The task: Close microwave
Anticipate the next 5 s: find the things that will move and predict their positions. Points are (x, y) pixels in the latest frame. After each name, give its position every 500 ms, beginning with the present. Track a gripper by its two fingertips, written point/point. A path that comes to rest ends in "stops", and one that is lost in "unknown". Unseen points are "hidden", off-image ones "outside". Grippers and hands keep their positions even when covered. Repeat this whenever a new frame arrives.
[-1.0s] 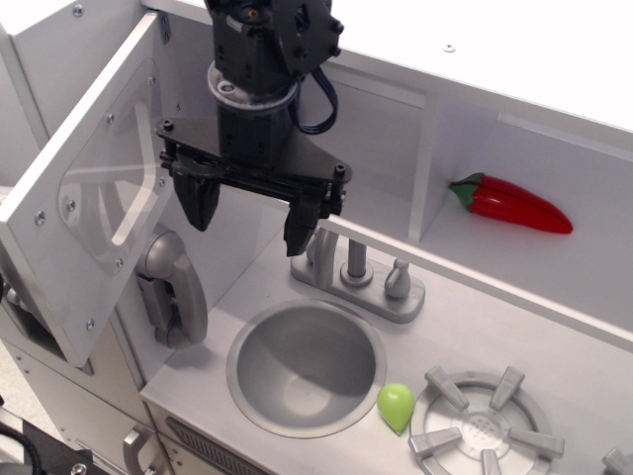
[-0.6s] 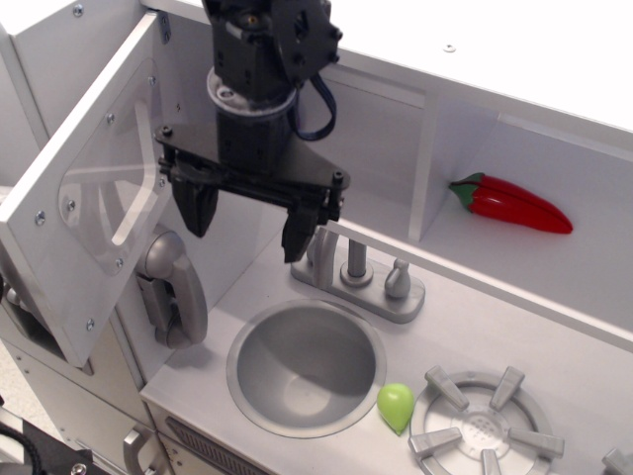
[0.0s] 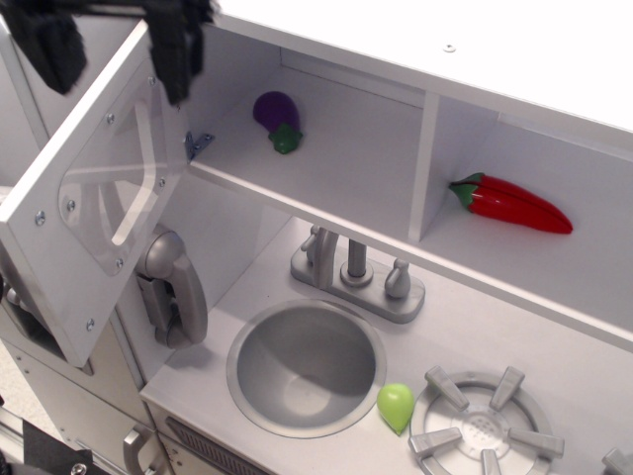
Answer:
white microwave door: (96, 186) (96, 186) (96, 186) (188, 179) (263, 163) (268, 160) (269, 159) (278, 150) (292, 135) (296, 129) (296, 129)
black robot gripper: (62, 93)/(176, 104) (47, 133)/(154, 149) (32, 172)/(132, 194) (159, 180)/(256, 191) (281, 155)/(386, 155) (194, 194)/(292, 205) (120, 224)/(205, 237) (172, 212)/(254, 223) (219, 191)/(298, 199) (220, 197)/(297, 207) (205, 219)/(283, 235)

